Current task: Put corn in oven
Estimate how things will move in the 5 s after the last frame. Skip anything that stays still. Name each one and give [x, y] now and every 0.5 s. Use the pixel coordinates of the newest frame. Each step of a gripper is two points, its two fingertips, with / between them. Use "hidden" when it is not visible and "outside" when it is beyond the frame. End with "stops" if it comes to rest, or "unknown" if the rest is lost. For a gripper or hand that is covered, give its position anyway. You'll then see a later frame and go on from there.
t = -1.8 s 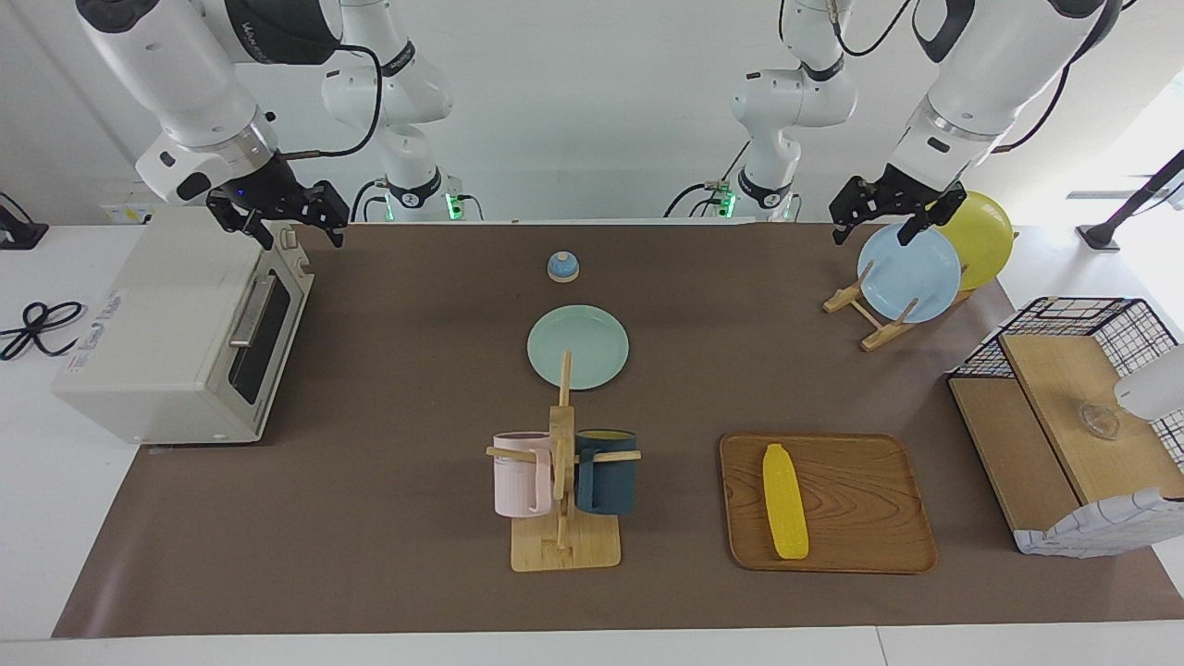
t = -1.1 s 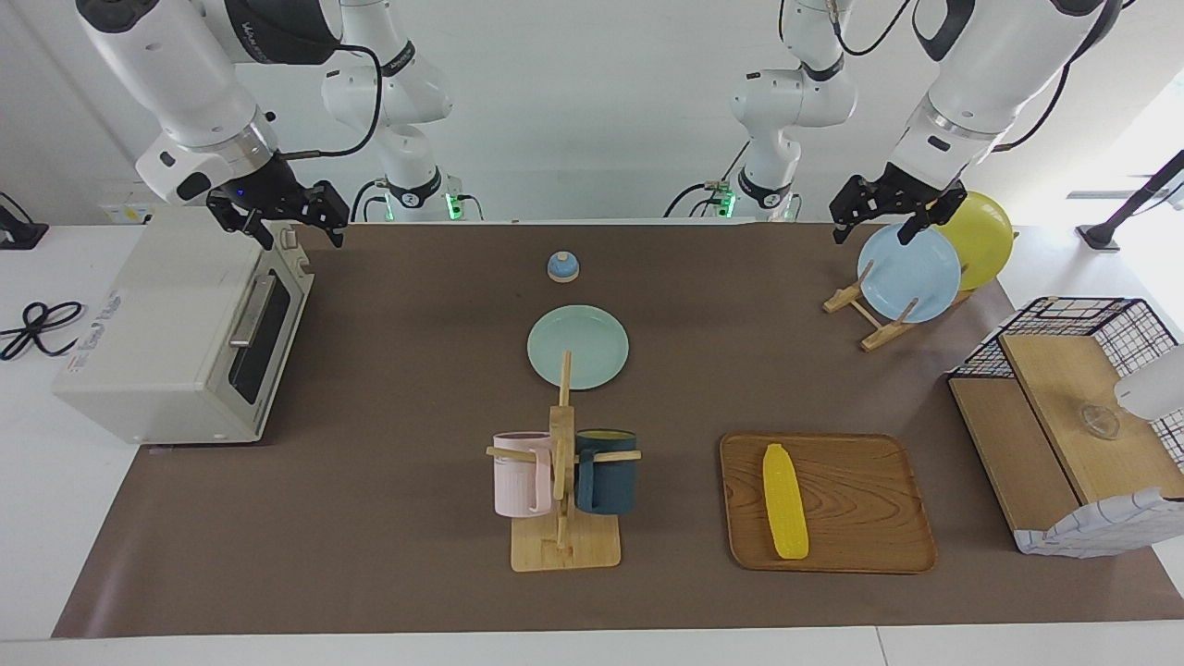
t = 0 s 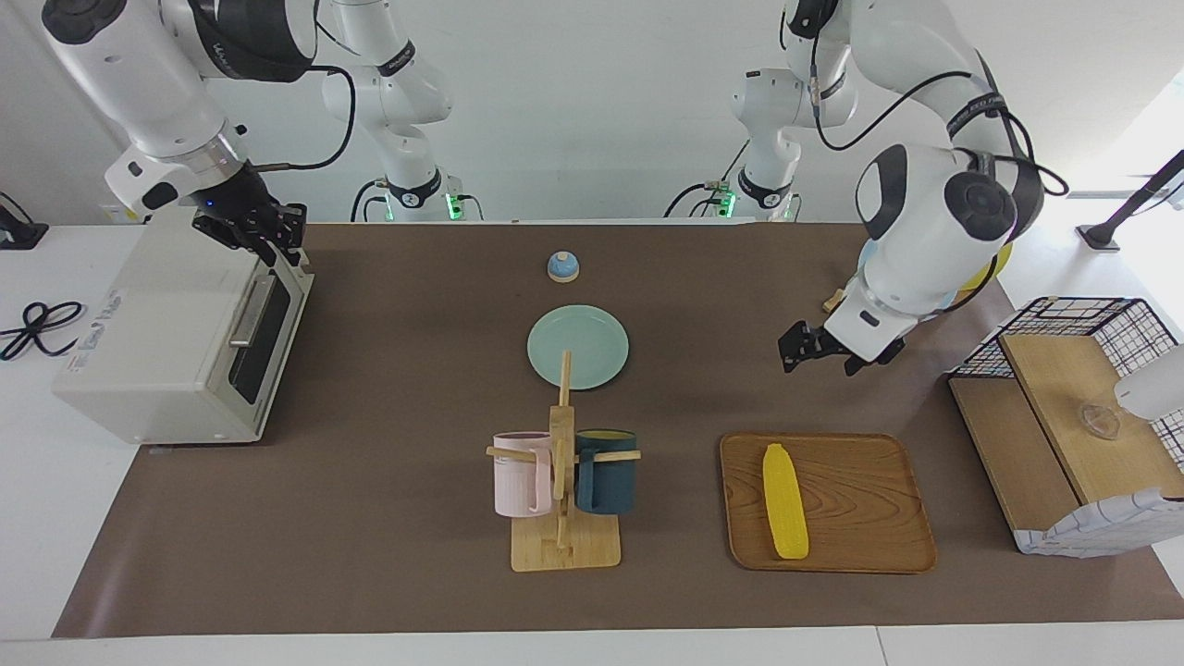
yellow corn cob: [784, 501] [784, 501] [784, 501] [784, 501] [784, 501] [784, 501] [788, 501] [799, 468] [779, 406] [685, 337] [633, 328]
glass oven door: [263, 339] [263, 339] [263, 339] [263, 339] [263, 339] [265, 339] [273, 340] [290, 346] [308, 355] [320, 363] [324, 364]
robot's left gripper: [793, 367]/[850, 369] [761, 444]/[816, 447] [769, 479]/[824, 480] [769, 503]/[822, 503] [767, 509]/[822, 510] [772, 515]/[823, 515] [783, 521]/[815, 522] [788, 506]/[821, 506] [785, 423]/[819, 423] [670, 353]/[702, 354] [588, 326]/[617, 329]
robot's right gripper: [269, 261]/[295, 260] [268, 283]/[269, 283] [254, 294]/[255, 294] [251, 302]/[252, 302] [253, 303]/[253, 303] [262, 304]/[262, 304] [291, 310]/[291, 310] [323, 324]/[323, 324] [358, 355]/[359, 355] [373, 372]/[374, 372] [381, 383]/[381, 383]

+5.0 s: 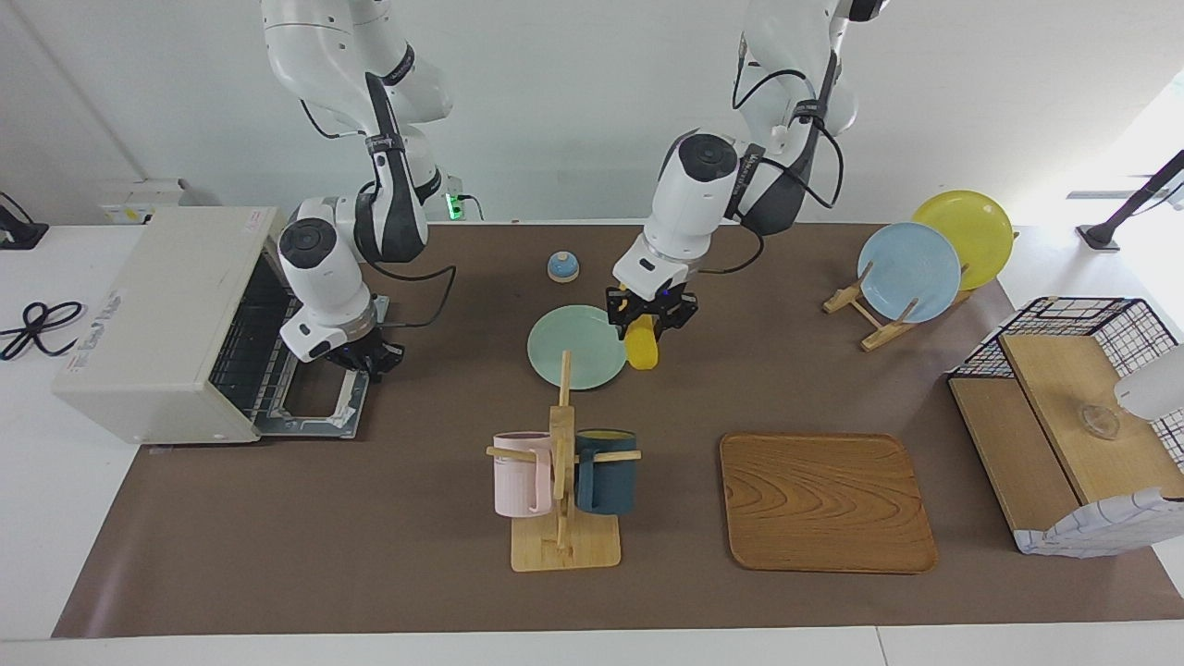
yellow corn cob: [638, 327] [580, 331] [579, 337] stops
robot's left gripper: [594, 328]/[623, 330] [558, 342]/[586, 346] [556, 349]/[583, 353] [566, 361]/[594, 365] [559, 355]/[607, 361] [645, 334]/[698, 334] [782, 313]/[837, 308] [822, 295]/[879, 289] [836, 253]/[894, 249] stops
robot's right gripper: [379, 382]/[379, 382] [389, 377]/[391, 378] [344, 331]/[390, 333] [357, 308]/[415, 304] [368, 307]/[426, 302] [394, 299]/[453, 293] [530, 265]/[588, 266] [609, 316]/[660, 318] [629, 340]/[656, 339] [621, 343]/[637, 342] [612, 340]/[627, 339]

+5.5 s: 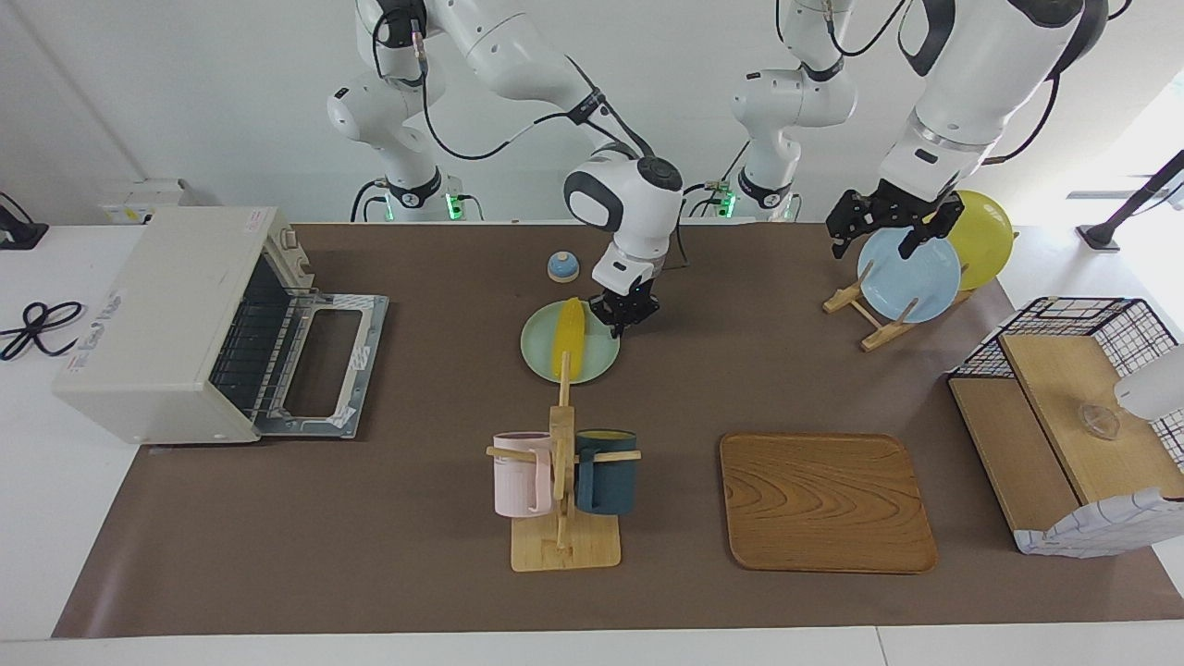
yellow corn cob: [570, 339] [520, 334] [470, 329] [429, 327] [351, 336] [293, 347] [265, 348] [247, 345] [246, 344] [249, 344] [258, 344]
pale green plate: [570, 340] [523, 336] [476, 332] [434, 329] [356, 335] [300, 344] [275, 344] [260, 342] stops
robot's right gripper: [612, 337]/[613, 337] [590, 332]/[591, 332] [527, 328]/[528, 328] [476, 325]/[478, 325] [404, 330]/[406, 331] [352, 343]/[354, 343] [322, 341]/[323, 341] [308, 339]/[310, 339] [304, 342]/[310, 342] stops

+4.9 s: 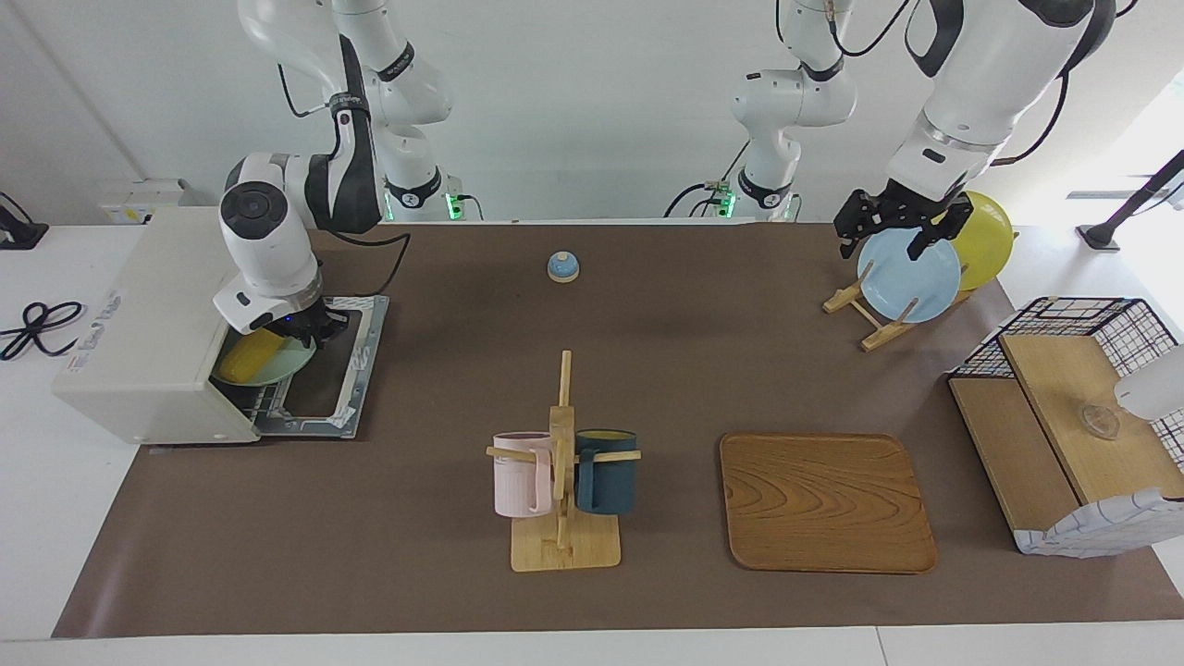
pale green plate: [265, 340] [267, 340] [268, 340] [268, 340] [268, 340] [268, 340] [265, 340] [254, 335] [245, 333] [228, 333] hidden
glass oven door: [326, 364] [326, 364] [326, 364] [326, 364] [326, 364] [326, 364] [322, 363] [313, 356] [300, 349] [273, 340] [263, 339]
robot's right gripper: [306, 345]/[318, 345] [318, 342]/[329, 342] [405, 339]/[405, 340] [410, 334]/[411, 334] [392, 332]/[392, 333] [386, 330]/[387, 331] [384, 329]/[384, 329] [366, 322]/[367, 322] [336, 311]/[336, 311] [293, 297]/[294, 297] [254, 291]/[255, 291]

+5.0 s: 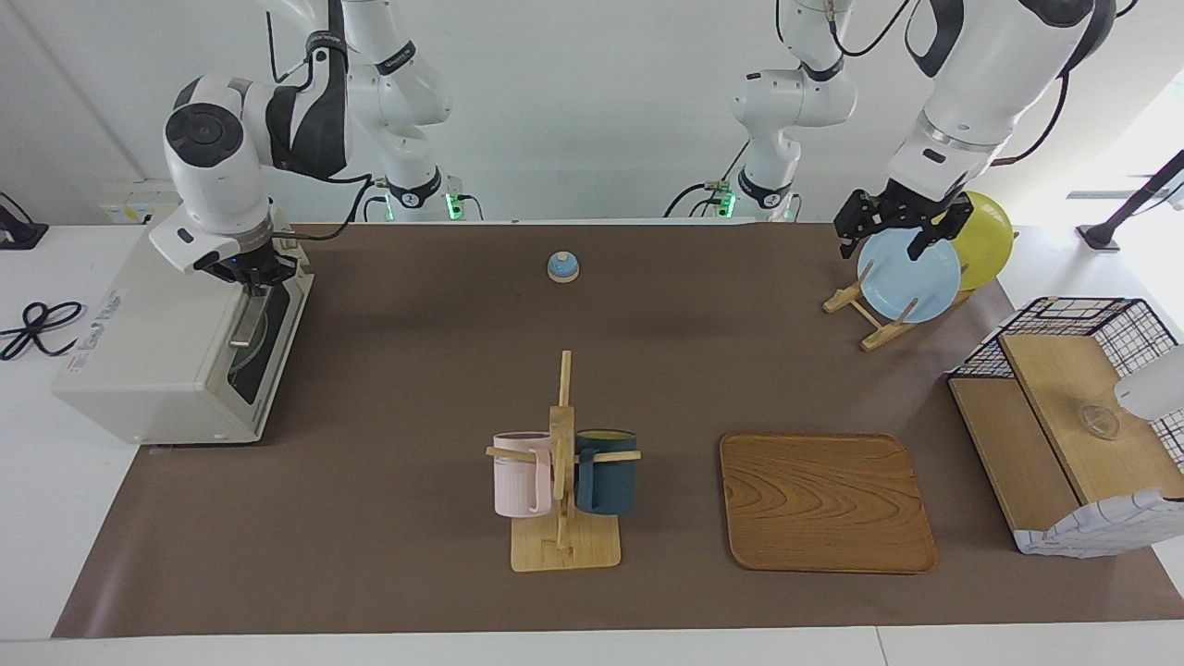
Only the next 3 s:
robot's right gripper: [254, 291]/[254, 291] [262, 289]/[262, 289] [317, 274]/[317, 274] [330, 273]/[348, 271] [304, 263]/[371, 256] [291, 241]/[359, 236] [284, 243]/[352, 239]

